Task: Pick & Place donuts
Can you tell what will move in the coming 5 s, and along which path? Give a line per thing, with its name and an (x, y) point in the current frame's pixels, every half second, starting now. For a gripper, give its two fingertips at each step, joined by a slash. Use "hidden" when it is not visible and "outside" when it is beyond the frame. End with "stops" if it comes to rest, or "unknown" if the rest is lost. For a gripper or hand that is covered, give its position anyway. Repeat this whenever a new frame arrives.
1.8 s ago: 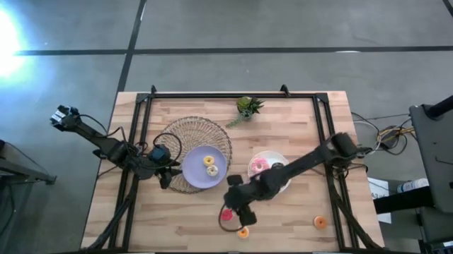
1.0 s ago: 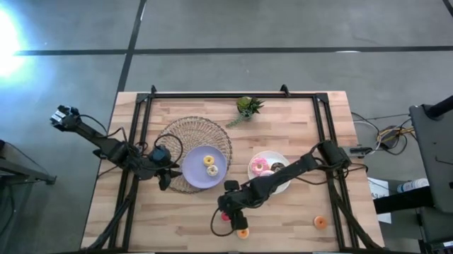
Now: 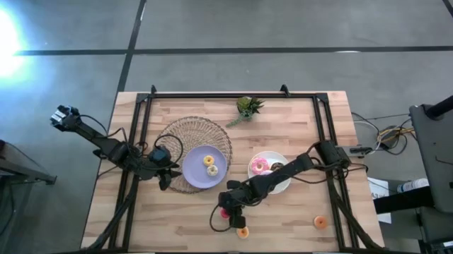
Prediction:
small red-pink donut: (226, 212) (204, 168) (195, 161) (195, 164) (196, 166) stops
robot's left gripper: (179, 167)/(181, 173) (174, 166)/(176, 172) (173, 166)/(175, 172) (174, 163)/(176, 169) (187, 165)/(189, 168) (192, 163)/(192, 163) stops
robot's right gripper: (225, 210)/(225, 207) (205, 167)/(205, 166) (194, 160)/(194, 158) (195, 161)/(196, 152) (196, 163)/(197, 154) (195, 164)/(197, 154) (198, 163)/(199, 153) (232, 177)/(232, 167) (282, 201)/(288, 194) (309, 222)/(318, 217) (316, 230)/(326, 226)

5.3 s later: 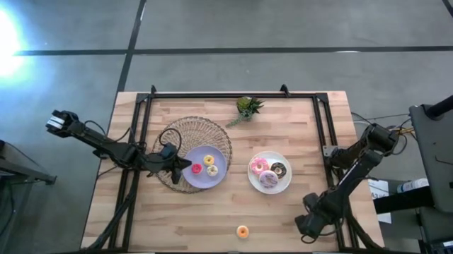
small pink donut with orange base: hidden hidden hidden (255, 176) (236, 147) (231, 142) (231, 142) (231, 143) (231, 143) (224, 144) hidden
robot's left gripper: (191, 163)/(191, 163) (191, 162)/(191, 162) (191, 162)/(191, 162) (198, 159)/(198, 159) (206, 150)/(208, 155) (224, 147)/(226, 154) (223, 138)/(226, 146) (225, 141)/(228, 149) (227, 141)/(229, 146) (226, 143)/(226, 143) (196, 145)/(196, 145)
robot's right gripper: (315, 226)/(324, 223) (314, 227)/(320, 225) (299, 225)/(300, 225) (252, 178)/(253, 178) (234, 143)/(234, 143) (230, 143)/(230, 143) (231, 143)/(231, 143) (230, 143)/(230, 143) (230, 144)/(230, 144) (229, 146)/(232, 148) (244, 146)/(250, 147)

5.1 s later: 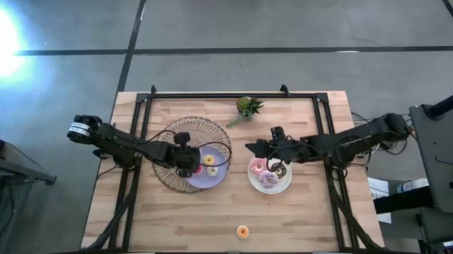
small blue donut with orange base: (243, 232) (243, 232) (243, 232) (243, 232) (243, 232) hidden hidden hidden hidden (203, 165) (193, 146)
robot's left gripper: (194, 150)/(194, 150) (195, 154)/(195, 154) (194, 159)/(195, 164) (194, 162)/(194, 168) (188, 163)/(189, 170) (186, 165)/(186, 171) (185, 165)/(186, 172) (185, 165)/(186, 172) (184, 166)/(185, 172) (181, 157)/(182, 163) (179, 144)/(182, 150)
robot's right gripper: (246, 145)/(251, 146) (246, 145)/(251, 146) (246, 146)/(252, 146) (246, 176)/(251, 172) (253, 224)/(254, 214) (248, 241)/(246, 229) (245, 245)/(243, 234) (245, 239)/(244, 231) (236, 218)/(236, 218) (206, 186)/(206, 186) (193, 147)/(193, 147)

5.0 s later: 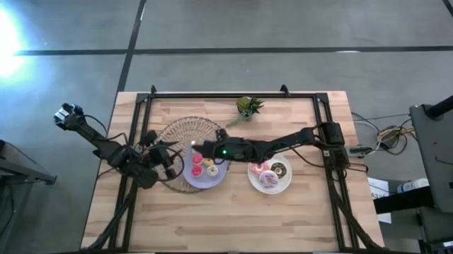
small blue donut with orange base: (193, 146) (195, 132) (194, 133) (192, 137) (191, 138) (190, 141) hidden (201, 176) (202, 177) stops
robot's left gripper: (179, 144)/(182, 150) (184, 137)/(189, 143) (189, 137)/(195, 145) (191, 136)/(197, 142) (194, 140)/(195, 140) (192, 140)/(192, 141) (189, 158)/(189, 159) (196, 172)/(196, 173) (201, 176)/(201, 177) stops
robot's right gripper: (193, 147)/(193, 147) (196, 132)/(196, 132) (195, 133)/(195, 133) (193, 138)/(193, 138) (191, 142)/(191, 142) (195, 149)/(200, 148) (230, 134)/(237, 130) (233, 137)/(240, 134) (233, 141)/(240, 137) stops

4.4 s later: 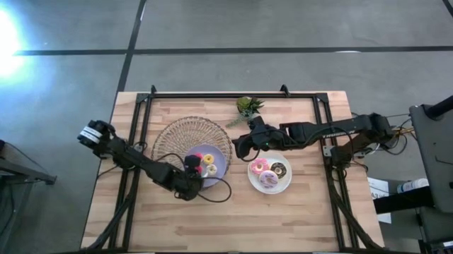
robot's left gripper: (201, 175)/(201, 177) (201, 173)/(200, 178) (195, 170)/(195, 175) (196, 166)/(197, 169) (201, 154)/(200, 158) (194, 140)/(192, 144) (188, 147)/(187, 150) (186, 152)/(185, 155) (176, 147)/(174, 151) (169, 147)/(165, 151) (169, 158)/(165, 161)
robot's right gripper: (233, 141)/(240, 138) (234, 142)/(241, 138) (234, 146)/(241, 142) (266, 147)/(271, 140) (280, 153)/(279, 145) (298, 146)/(295, 139) (287, 147)/(289, 140) (286, 148)/(288, 141) (289, 143)/(289, 137) stops

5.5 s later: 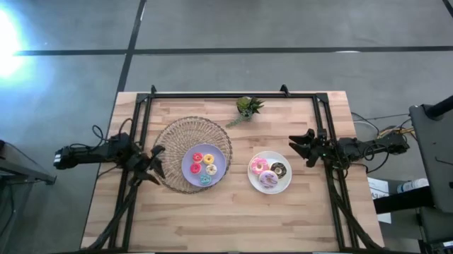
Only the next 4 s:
robot's left gripper: (164, 180)/(160, 184) (178, 153)/(177, 158) (179, 149)/(178, 154) stops
robot's right gripper: (288, 144)/(288, 138) (288, 144)/(288, 138) (288, 144)/(288, 138) (288, 144)/(288, 138) (288, 147)/(288, 139) (287, 158)/(286, 147) stops

